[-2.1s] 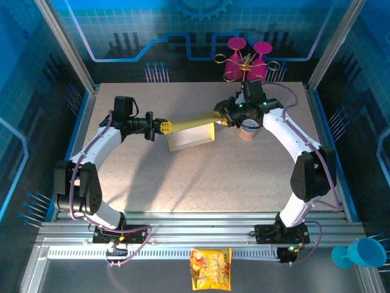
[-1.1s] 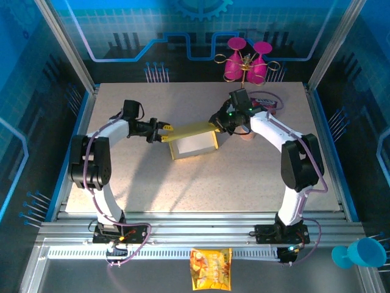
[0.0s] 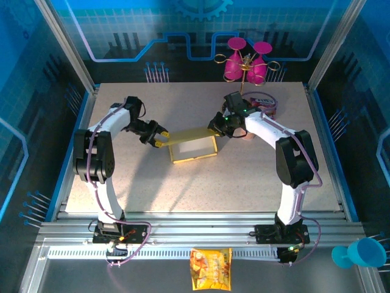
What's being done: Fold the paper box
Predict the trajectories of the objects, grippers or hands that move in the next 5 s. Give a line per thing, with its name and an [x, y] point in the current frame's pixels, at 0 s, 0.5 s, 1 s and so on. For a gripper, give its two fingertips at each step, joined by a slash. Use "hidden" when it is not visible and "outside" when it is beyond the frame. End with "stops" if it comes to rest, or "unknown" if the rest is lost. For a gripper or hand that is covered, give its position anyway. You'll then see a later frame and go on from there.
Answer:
yellow paper box: [192, 144] [193, 147] [193, 149] [193, 152] [193, 152] [193, 152] [193, 152] [194, 151] [192, 151] stops
robot's left gripper: [165, 144]/[169, 138] [168, 151]/[172, 146] [167, 156]/[171, 151] [168, 159]/[171, 155] [168, 158]/[171, 155] [167, 157]/[172, 151] [166, 155]/[172, 149] [171, 157]/[173, 155] [170, 158]/[170, 158] [169, 159]/[169, 159] [159, 152]/[165, 143]
robot's right gripper: [209, 130]/[212, 132] [210, 136]/[213, 137] [214, 140]/[218, 141] [215, 143]/[221, 144] [218, 149]/[224, 151] [214, 145]/[223, 149] [211, 146]/[219, 150] [213, 146]/[220, 152] [210, 144]/[217, 150] [204, 142]/[209, 147] [204, 145]/[207, 149]

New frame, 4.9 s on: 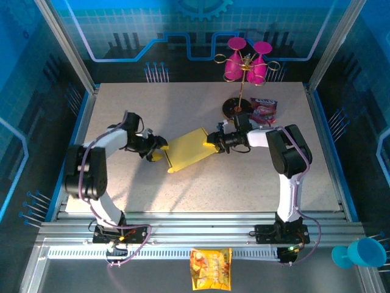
yellow paper box: [190, 150] [190, 143] [190, 142] [189, 142] [188, 142] [185, 145] [180, 150] [177, 150] stops
robot's left gripper: [162, 156]/[168, 149] [159, 154]/[162, 139] [167, 151]/[167, 134] [177, 149]/[176, 137] [177, 145]/[176, 139] [174, 151]/[173, 144] [169, 157]/[168, 151] stops
robot's right gripper: [204, 144]/[206, 148] [206, 140]/[207, 146] [205, 140]/[206, 146] [204, 139]/[205, 145] [204, 139]/[205, 145] [210, 125]/[215, 138] [219, 131]/[223, 130] [209, 143]/[213, 139] [207, 145]/[211, 141] [205, 143]/[207, 141] [204, 139]/[206, 137]

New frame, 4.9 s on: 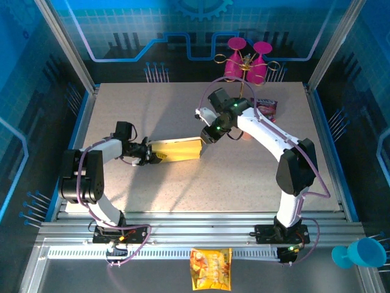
robot's left gripper: [166, 157]/[165, 151] [166, 157]/[165, 151] [166, 157]/[165, 151] [166, 157]/[165, 151] [166, 157]/[165, 151] [165, 156]/[165, 151] [162, 162]/[160, 148] [151, 161]/[149, 143] [131, 145]/[139, 139] [138, 147]/[150, 150] [144, 141]/[155, 145]

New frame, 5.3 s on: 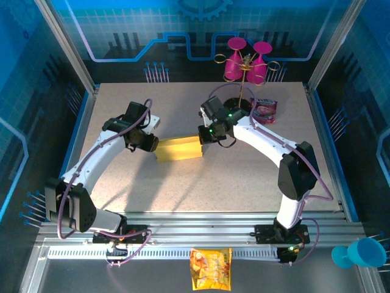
robot's left gripper: [146, 142]/[154, 145] [147, 143]/[155, 146] [148, 142]/[153, 144] [150, 142]/[151, 143] [151, 144]/[151, 144] [153, 147]/[153, 147] [155, 150]/[155, 150] [156, 150]/[156, 150] stops

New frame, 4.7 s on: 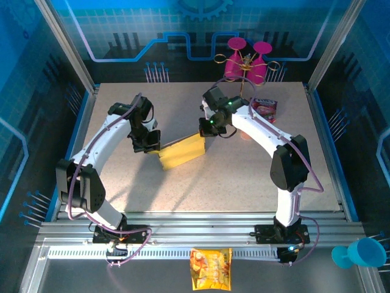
robot's left gripper: [158, 152]/[158, 152] [158, 153]/[158, 153] [158, 153]/[159, 153] [159, 154]/[159, 154] [160, 153]/[160, 153] [160, 153]/[160, 153] [161, 152]/[161, 152] [161, 152]/[161, 152] [159, 154]/[163, 154] [154, 153]/[165, 148] [160, 157]/[165, 151]
robot's right gripper: [202, 136]/[202, 136] [202, 136]/[202, 136] [202, 136]/[202, 136] [202, 136]/[202, 136] [199, 135]/[202, 135] [204, 129]/[213, 135] [186, 128]/[194, 143] [187, 133]/[193, 146] [188, 136]/[192, 145] [190, 139]/[193, 146] [190, 140]/[193, 147]

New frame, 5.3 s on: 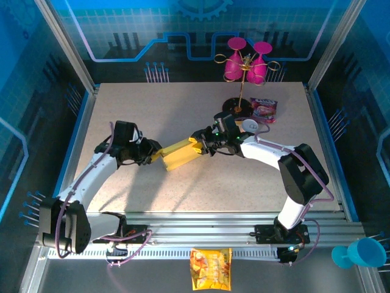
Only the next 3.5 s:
yellow paper box: [183, 152] [184, 153] [183, 153] [185, 150] [187, 147] stops
robot's left gripper: [159, 154]/[162, 150] [162, 154]/[162, 153] [163, 156]/[163, 156] [158, 163]/[162, 158] [154, 163]/[160, 156] [116, 155]/[133, 140] [114, 160]/[135, 154] [125, 141]/[144, 139]
robot's right gripper: [191, 141]/[193, 147] [191, 141]/[193, 147] [192, 143]/[193, 145] [197, 143]/[199, 147] [226, 153]/[232, 160] [267, 143]/[289, 150] [253, 143]/[274, 142] [255, 138]/[276, 137]

